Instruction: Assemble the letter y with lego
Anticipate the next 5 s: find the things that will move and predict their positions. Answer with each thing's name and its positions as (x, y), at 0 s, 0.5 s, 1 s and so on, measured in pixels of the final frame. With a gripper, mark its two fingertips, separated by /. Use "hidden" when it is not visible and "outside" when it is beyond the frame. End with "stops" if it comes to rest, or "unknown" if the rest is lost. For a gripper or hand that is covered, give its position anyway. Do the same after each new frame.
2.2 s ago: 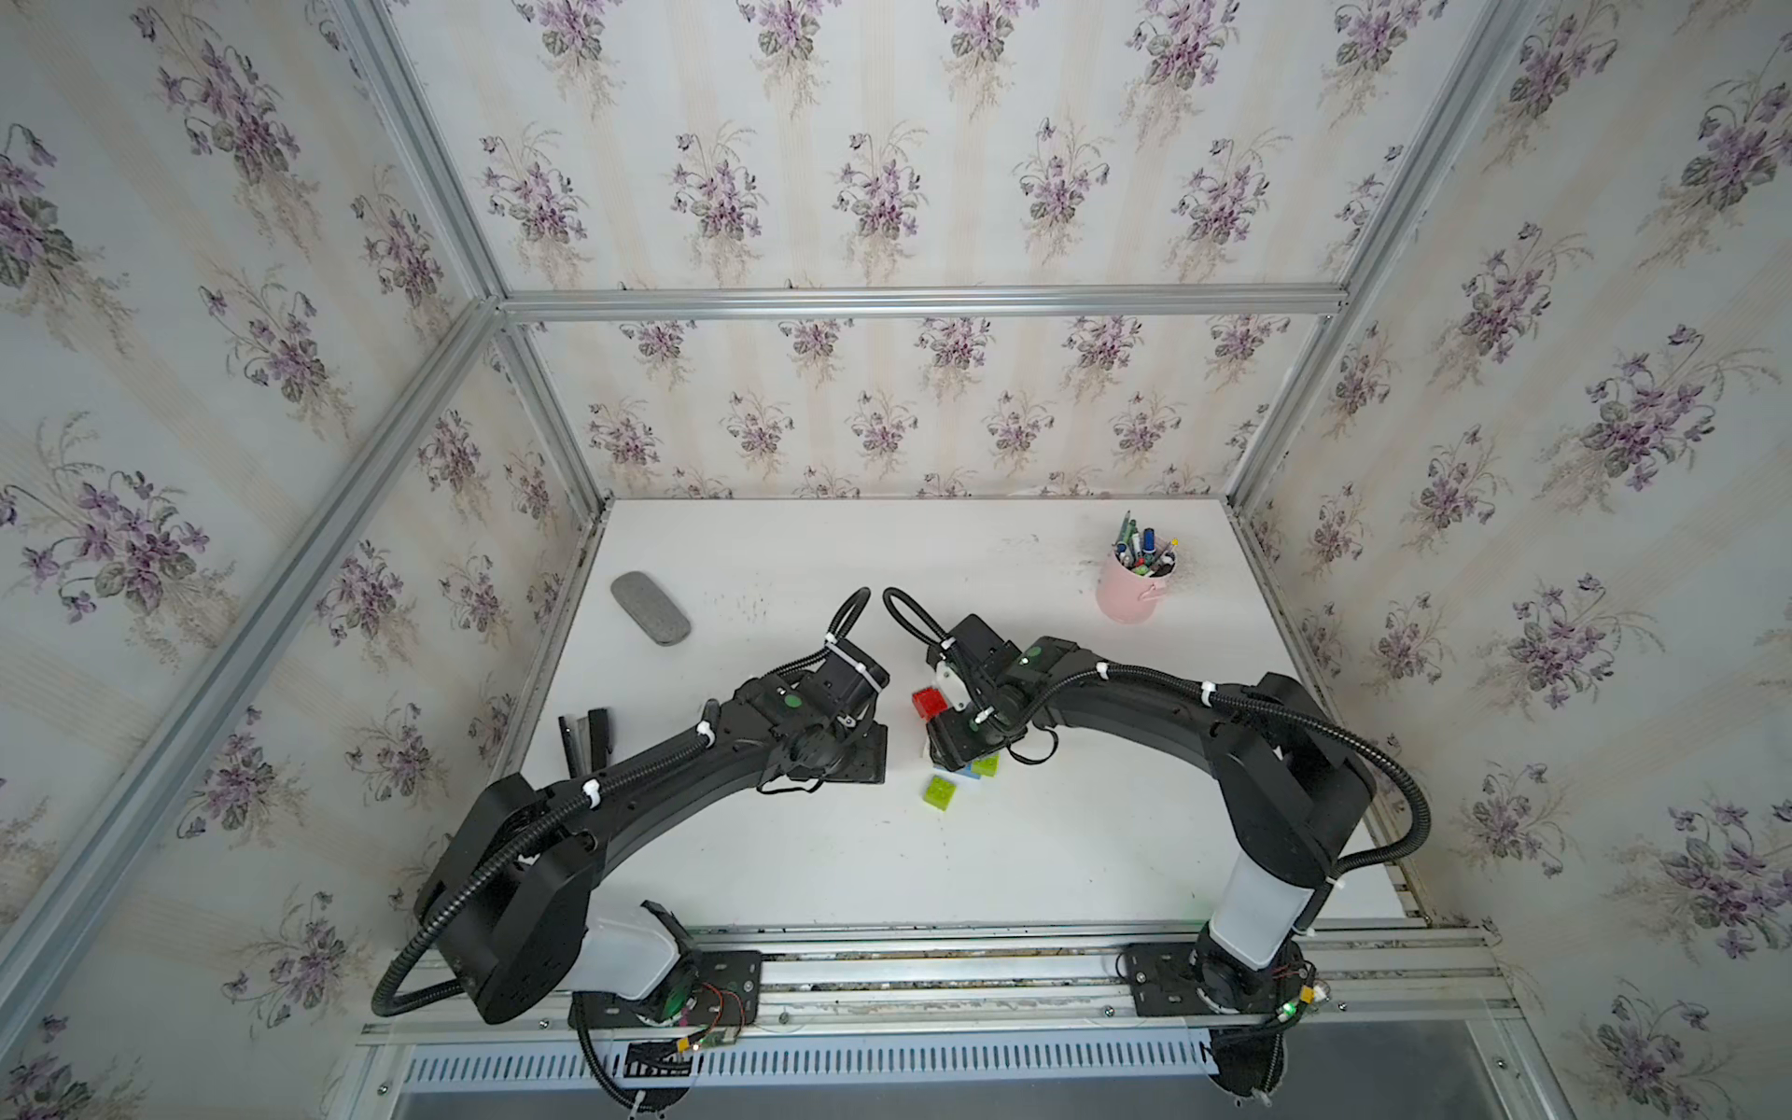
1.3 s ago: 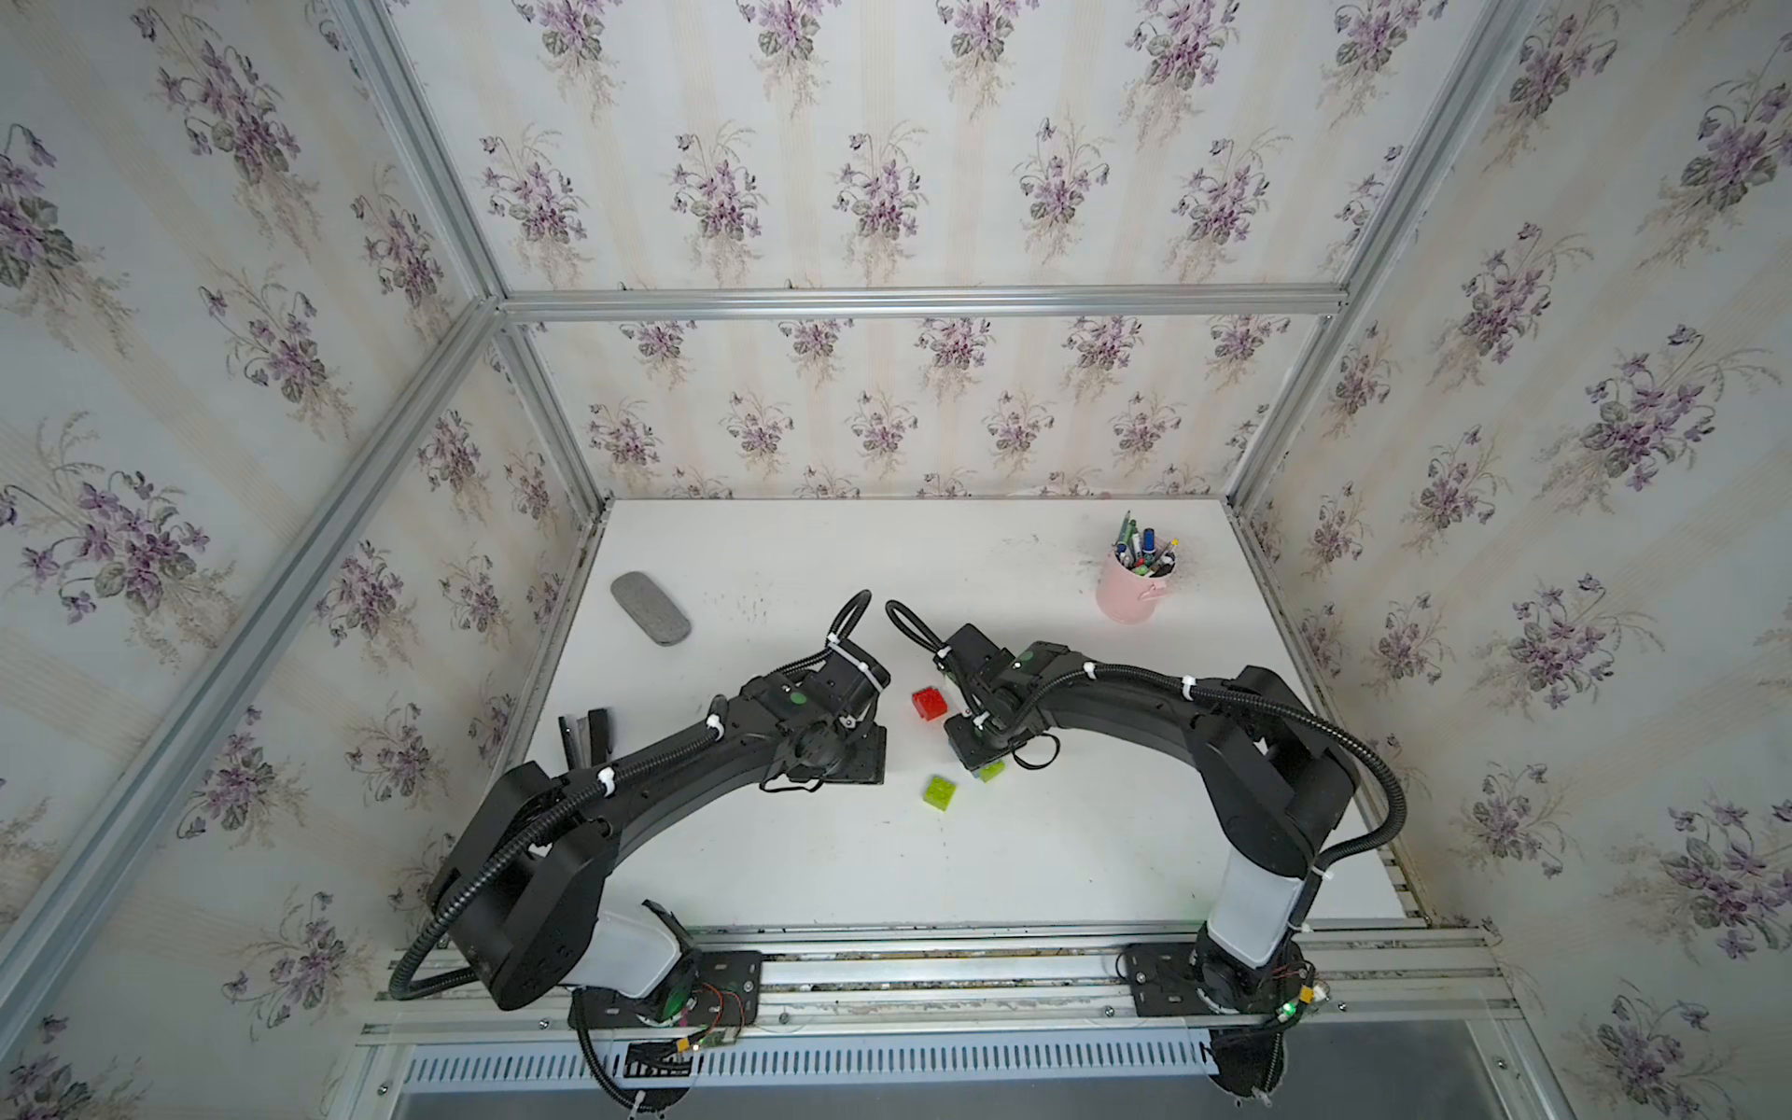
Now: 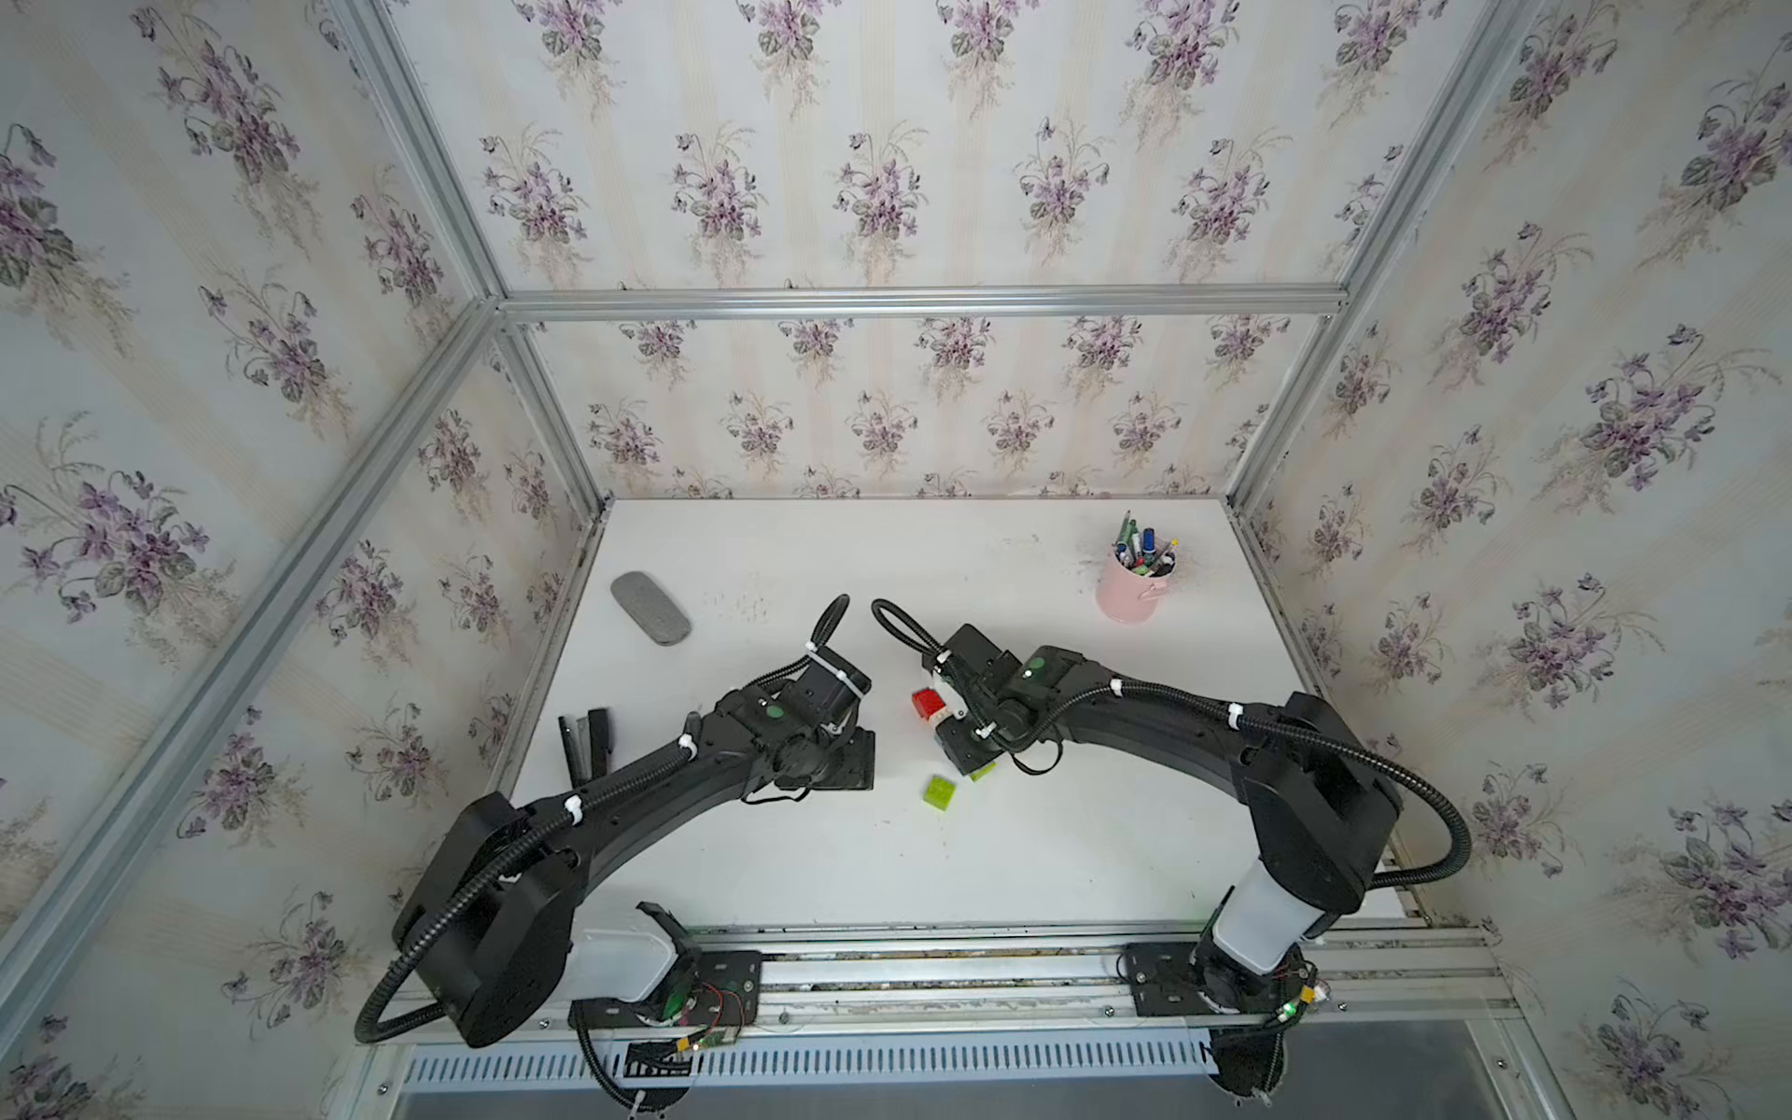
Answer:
white, blue and green lego assembly: (963, 759) (938, 764) (933, 769) (930, 775) stops
robot's left gripper: (820, 769)/(870, 768) (810, 790)/(859, 786) (810, 790)/(859, 786) (808, 792)/(857, 788) stops
robot's right gripper: (950, 753)/(969, 742) (938, 776)/(952, 760) (935, 789)/(947, 771) (938, 796)/(950, 776) stops

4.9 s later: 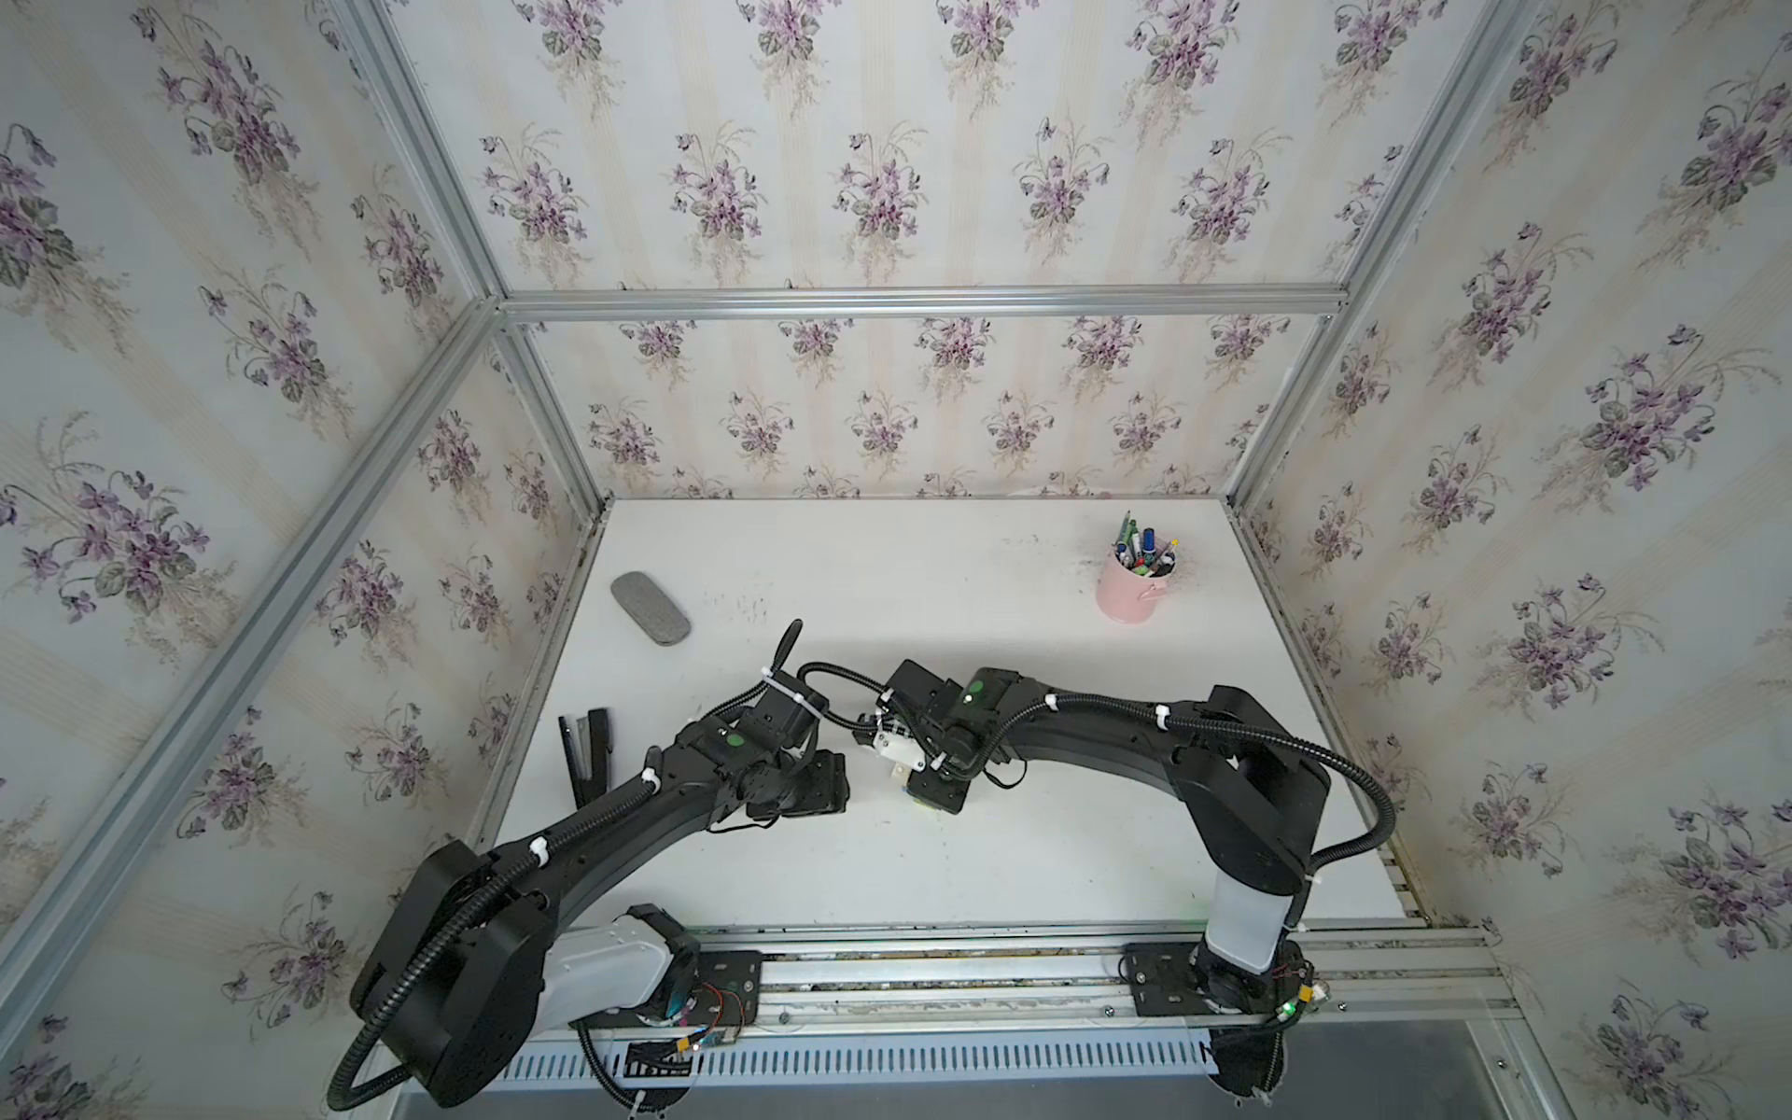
red lego brick: hidden hidden hidden (930, 703) (930, 703) (930, 703) (930, 703) (918, 714) hidden (911, 772) (914, 771)
white, blue and green lego assembly: (916, 778) (938, 778) (978, 754) (998, 738) stops
lime green lego brick: (932, 795) (946, 792) (992, 770) (1015, 755) stops
robot's left gripper: (798, 799)/(847, 793) (797, 798)/(845, 791) (810, 780)/(858, 774) (820, 766)/(868, 759) (819, 767)/(867, 760) (814, 769)/(862, 762) (809, 774)/(857, 767) (800, 777)/(848, 769) (791, 778)/(840, 769) (808, 778)/(853, 772) (867, 805)/(897, 805)
robot's right gripper: (930, 805)/(937, 784) (938, 793)/(948, 773) (978, 750)/(994, 736) (987, 746)/(1004, 734) (975, 721)/(1004, 702) (926, 691)/(961, 673) (911, 703)/(939, 688) (900, 729)/(916, 717) (899, 783)/(918, 758) (907, 753)/(931, 729) (955, 731)/(982, 715)

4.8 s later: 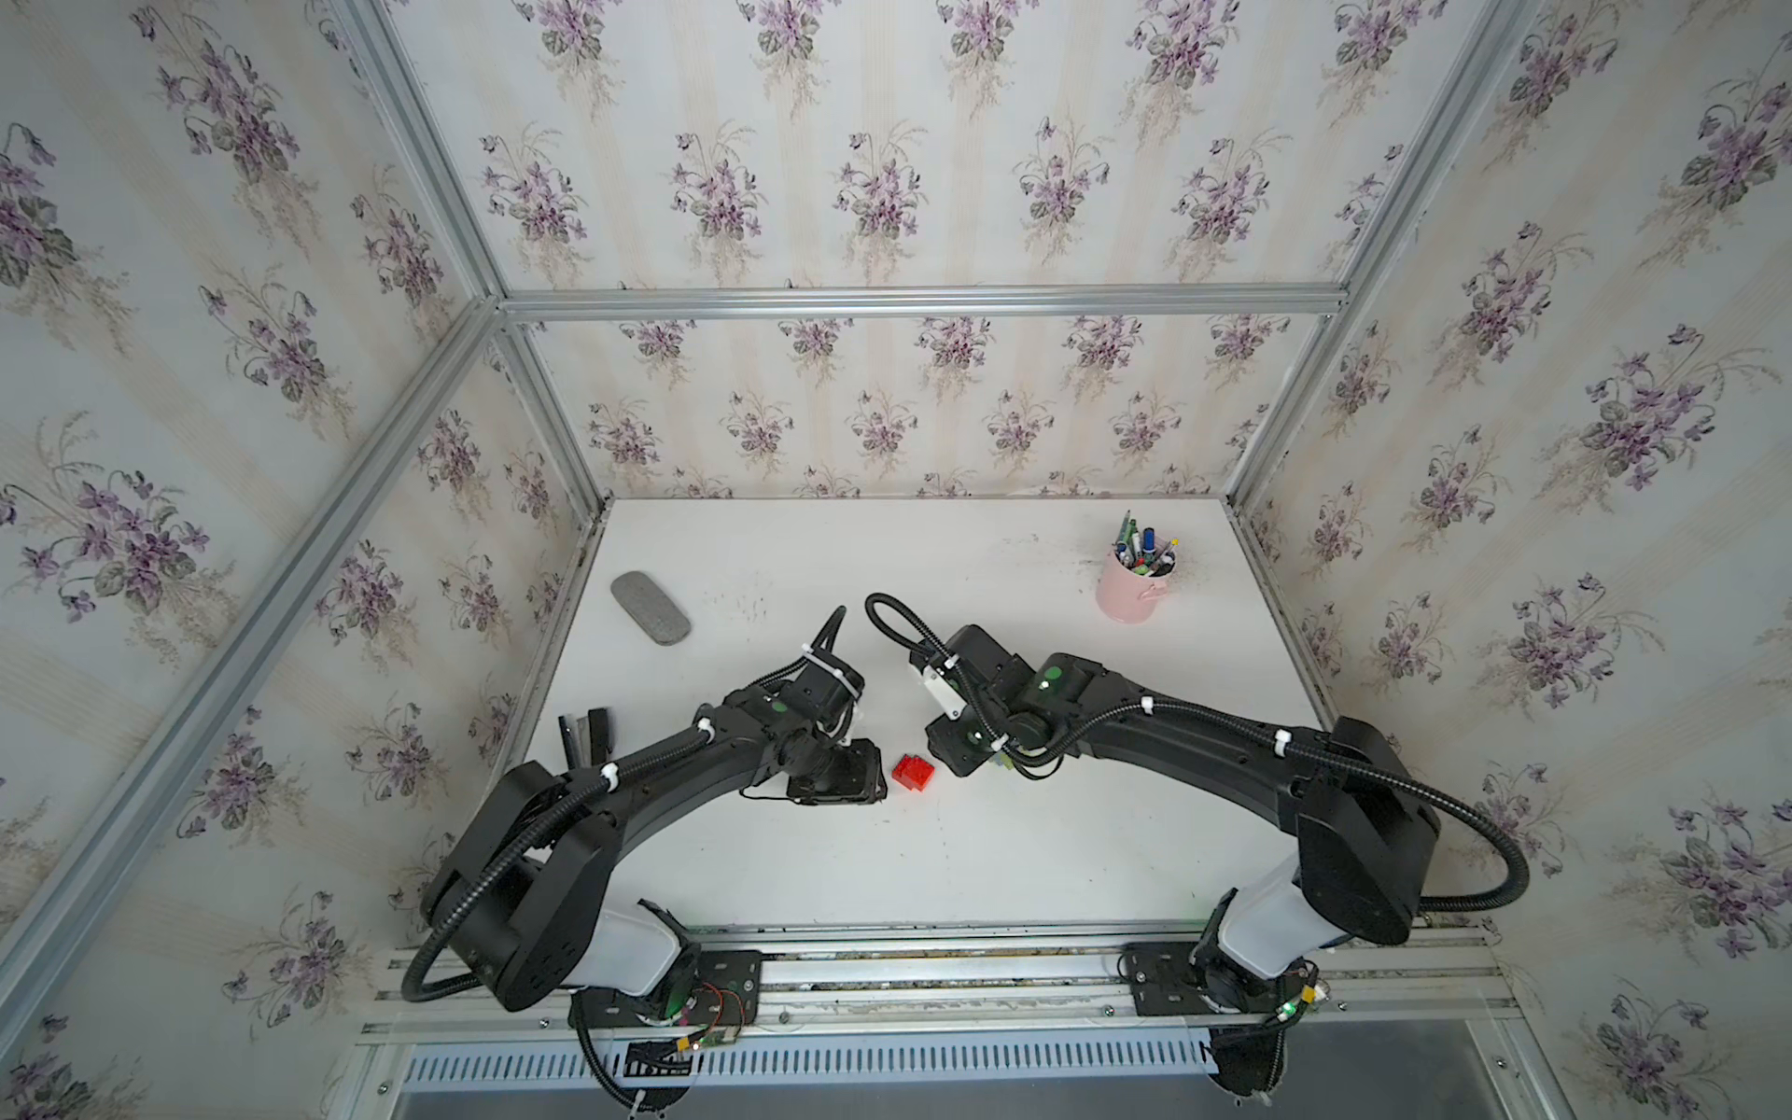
robot's left gripper: (850, 796)/(885, 795) (876, 803)/(903, 804) (889, 792)/(915, 792) (896, 786)/(922, 787) (868, 778)/(902, 777) (861, 763)/(896, 760) (864, 760)/(900, 758) (873, 763)/(910, 760) (883, 766)/(919, 762) stops
robot's right gripper: (933, 750)/(958, 731) (970, 727)/(1000, 714) (986, 735)/(1022, 721) (985, 748)/(1023, 734) (977, 750)/(1010, 736) (981, 752)/(1002, 743) (974, 745)/(999, 735) (974, 741)/(994, 733) (970, 734)/(991, 728) (957, 728)/(978, 723) (949, 733)/(970, 731)

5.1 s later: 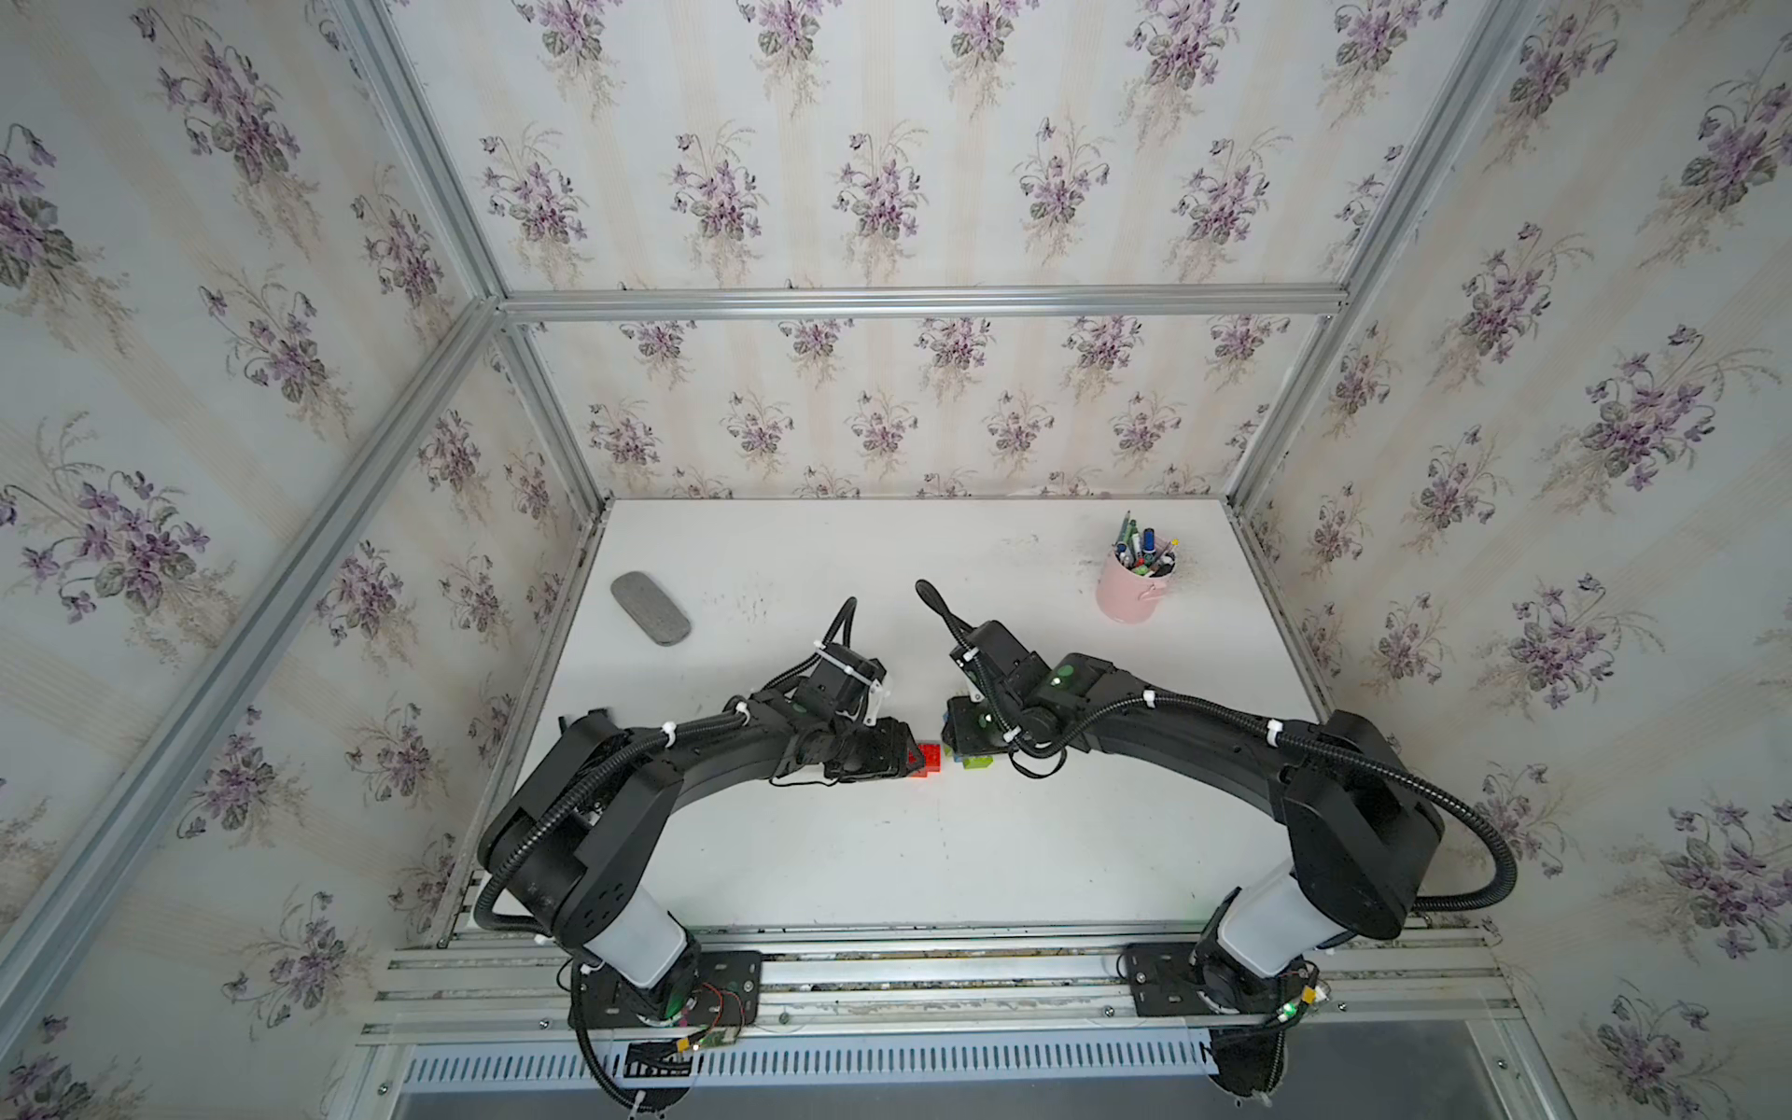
robot's left gripper: (887, 767)/(921, 764) (888, 768)/(921, 764) (880, 768)/(915, 764) (873, 774)/(908, 771) (864, 791)/(898, 789) (871, 771)/(905, 770) (869, 760)/(900, 759) (873, 763)/(901, 763) (864, 748)/(893, 748) (842, 742)/(885, 738) (863, 740)/(904, 732)

